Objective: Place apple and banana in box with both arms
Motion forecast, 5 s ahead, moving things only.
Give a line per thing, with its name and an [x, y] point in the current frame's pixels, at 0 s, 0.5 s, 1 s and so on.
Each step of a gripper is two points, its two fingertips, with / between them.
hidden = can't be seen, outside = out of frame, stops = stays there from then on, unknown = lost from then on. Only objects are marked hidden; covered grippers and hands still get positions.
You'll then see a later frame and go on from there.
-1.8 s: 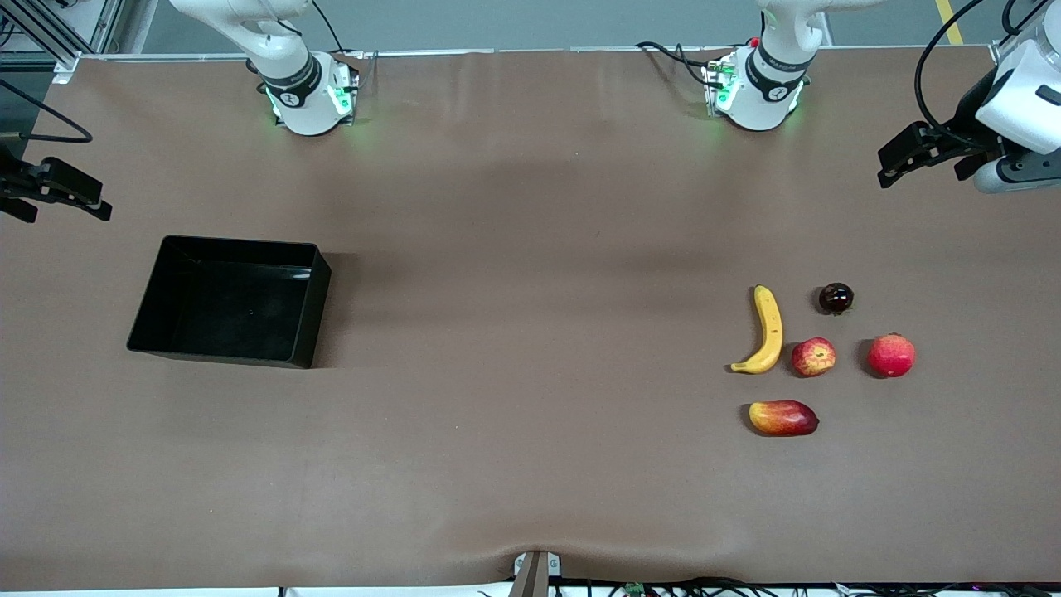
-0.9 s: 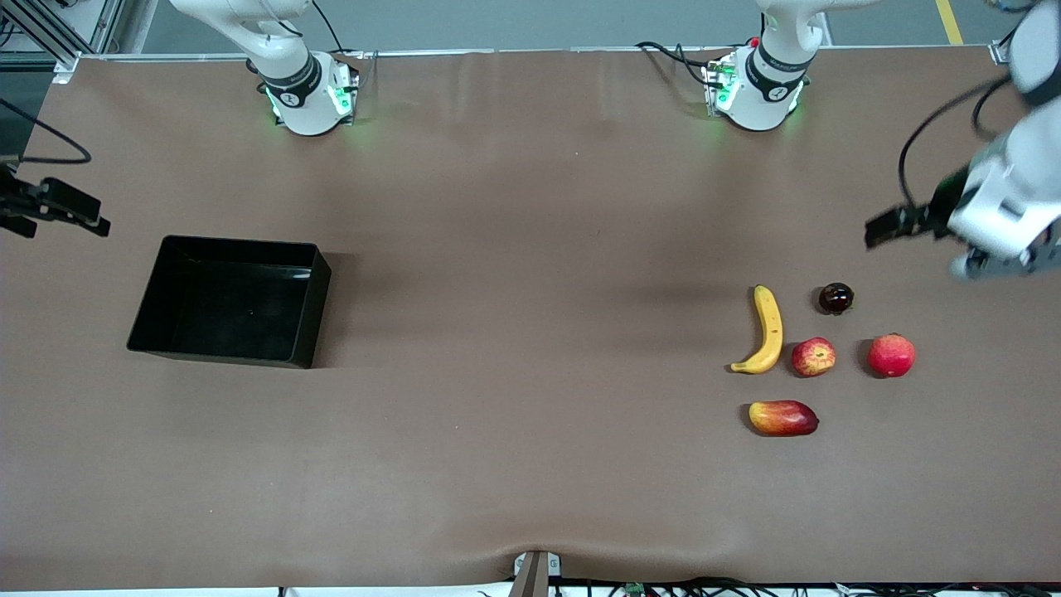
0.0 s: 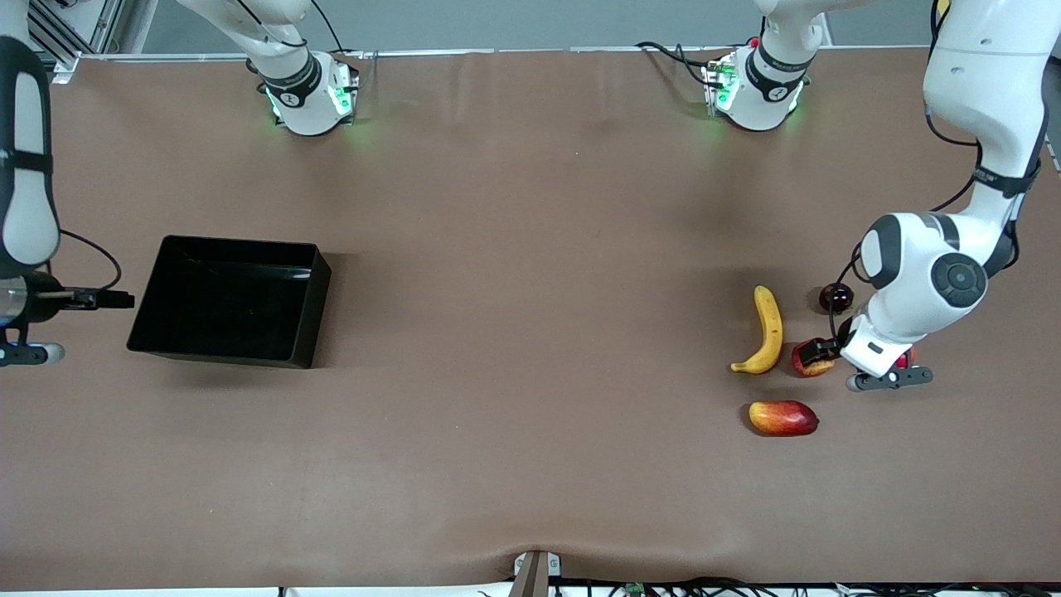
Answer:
black box: [230, 300] [230, 300] [230, 301] [239, 292] [294, 270] [420, 270] [489, 283] [553, 298] [579, 303] stops
red-yellow apple: [812, 357] [814, 359] [826, 361] [851, 359] [878, 349] [874, 342] hidden hidden hidden hidden [605, 287]
robot's left gripper: [806, 363]/[850, 358] [798, 362]/[837, 357] [806, 369]/[836, 365] [833, 363]/[868, 359] [858, 352]/[896, 348] [856, 344]/[896, 340] [778, 328]/[816, 320] [668, 303]/[704, 294] [611, 298]/[643, 290] [596, 292]/[625, 286] [589, 300]/[625, 292]
robot's right gripper: [75, 301]/[127, 301] [114, 302]/[154, 305] [160, 296]/[170, 296] [146, 296]/[148, 296] [206, 283]/[209, 283] [334, 275]/[336, 275] [440, 283]/[443, 283] [497, 294]/[502, 294] [468, 296]/[504, 299] [349, 296]/[400, 306] [167, 300]/[224, 313]

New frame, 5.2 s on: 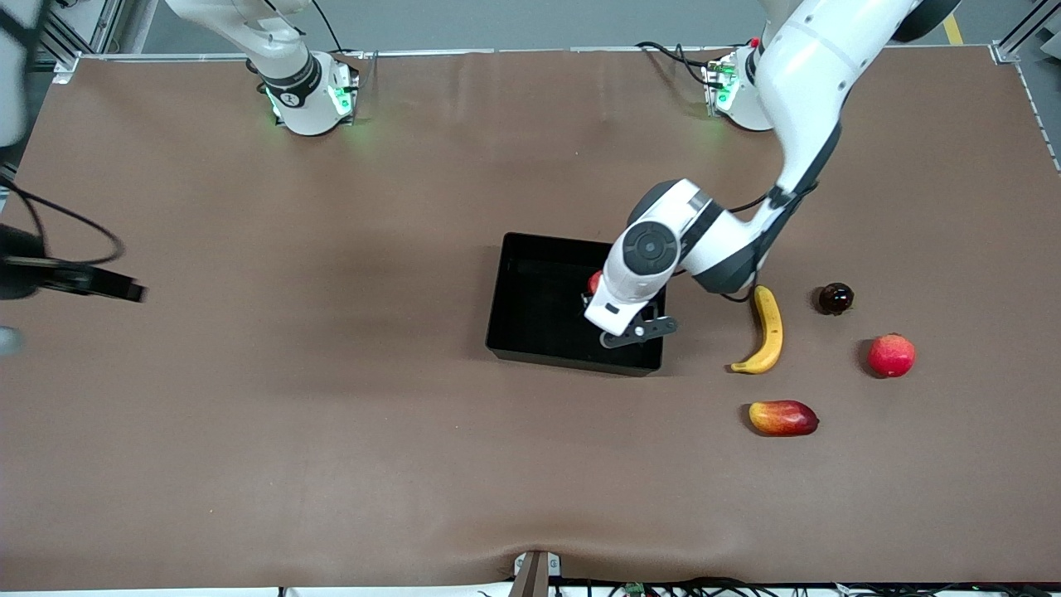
yellow banana: [764, 332] hidden [764, 332] [764, 332] [755, 329] [701, 310] [588, 285] [554, 292] [552, 307] stops
robot's left gripper: [592, 310]/[635, 299] [690, 327]/[741, 317] [770, 335]/[815, 335] [760, 332]/[791, 334] [765, 338]/[782, 339] [704, 314]/[723, 315] [583, 285]/[600, 286] [554, 295]/[570, 296] [549, 305]/[574, 306] [593, 334]/[646, 329] [749, 324]/[812, 308]
robot's right gripper: [78, 285]/[139, 295] [60, 230]/[118, 238] outside/[61, 203] [3, 199]/[72, 204] [7, 202]/[76, 207] [6, 202]/[75, 207] [3, 202]/[70, 207] stops

